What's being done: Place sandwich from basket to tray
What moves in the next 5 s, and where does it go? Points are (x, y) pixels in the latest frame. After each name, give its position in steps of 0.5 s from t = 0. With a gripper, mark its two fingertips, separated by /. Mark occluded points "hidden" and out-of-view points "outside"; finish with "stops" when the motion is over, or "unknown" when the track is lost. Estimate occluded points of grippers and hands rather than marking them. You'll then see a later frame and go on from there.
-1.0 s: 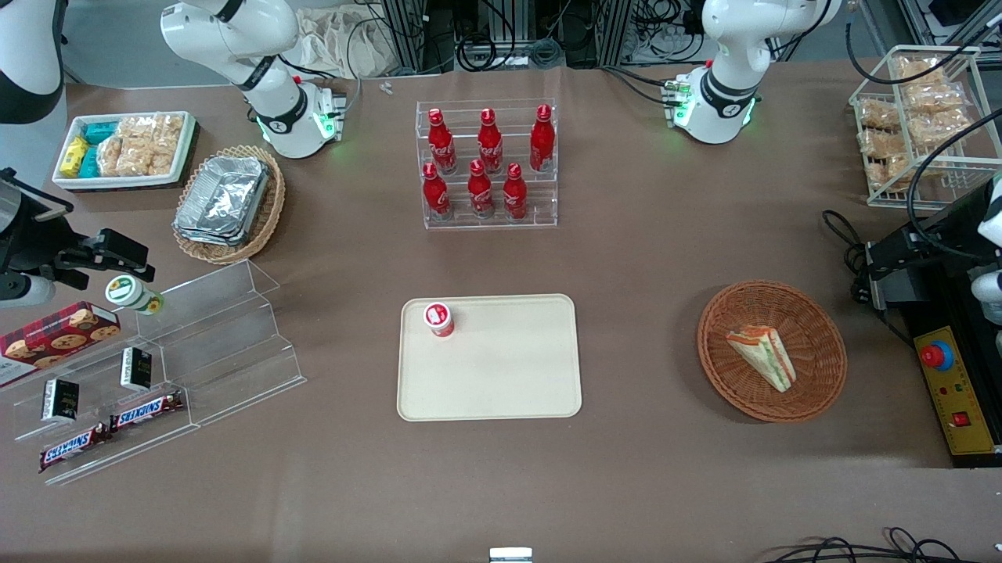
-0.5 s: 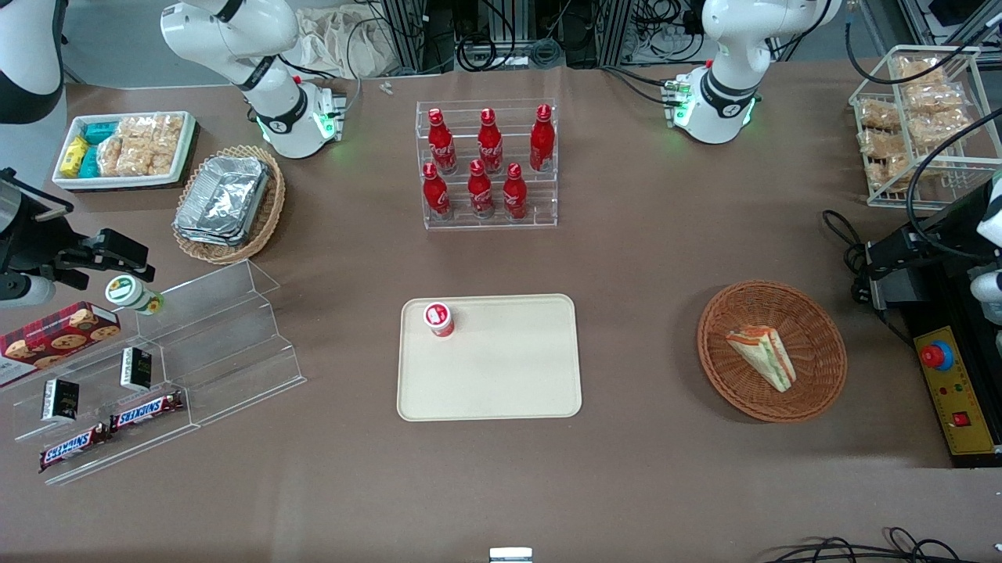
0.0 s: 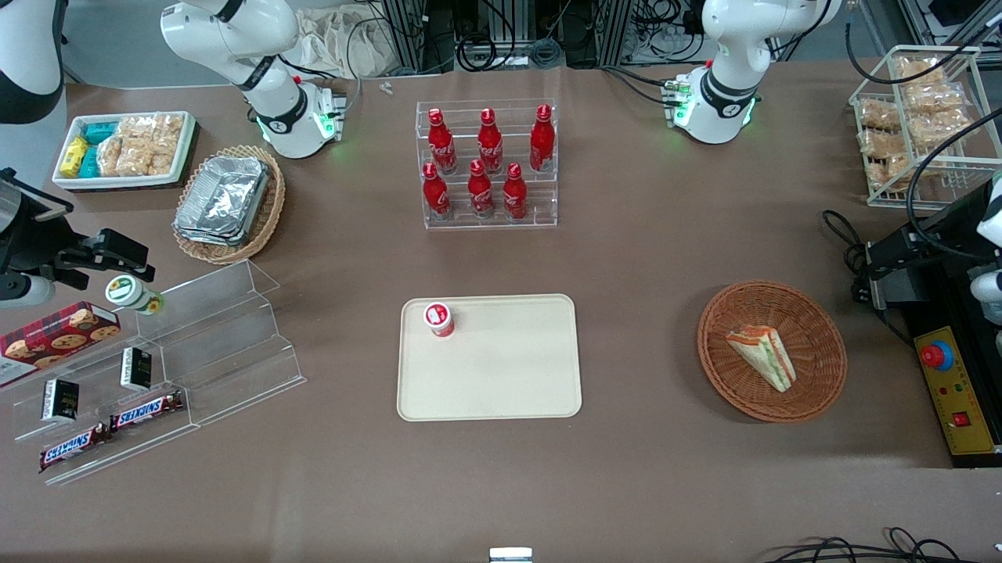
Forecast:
wrapped triangular sandwich: (764, 355) (764, 355) (764, 355) (764, 355) (764, 355) (764, 355) (764, 355) (771, 340) (784, 309) (780, 282) (675, 275)
gripper: (871, 276)/(938, 273) (859, 270)/(924, 267) (813, 301)/(869, 298) (794, 321)/(842, 313) (773, 351)/(812, 334) (755, 362)/(789, 340) (750, 363)/(782, 342) (759, 357)/(771, 348) (813, 312)/(821, 307) (783, 279)/(791, 276) (659, 251)/(669, 251)

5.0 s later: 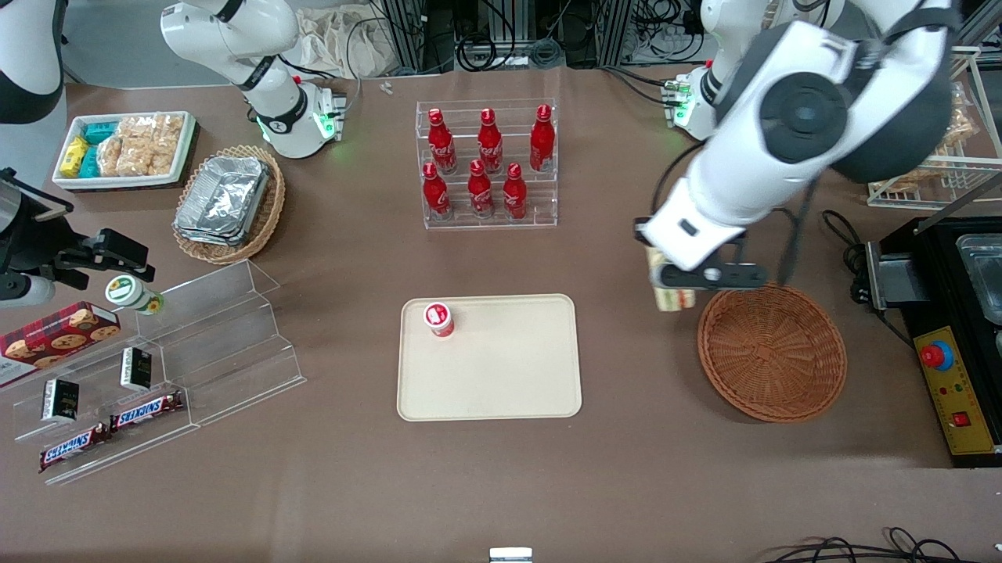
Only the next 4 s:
wrapped triangular sandwich: (672, 275) (590, 331) (552, 351) stops
gripper: (656, 252)/(666, 252) (576, 307)/(584, 308) (542, 338)/(549, 339) (541, 342)/(550, 343) (567, 330)/(606, 334) (678, 304)/(735, 311) (772, 289)/(835, 294) (815, 287)/(880, 288) (840, 284)/(908, 280)

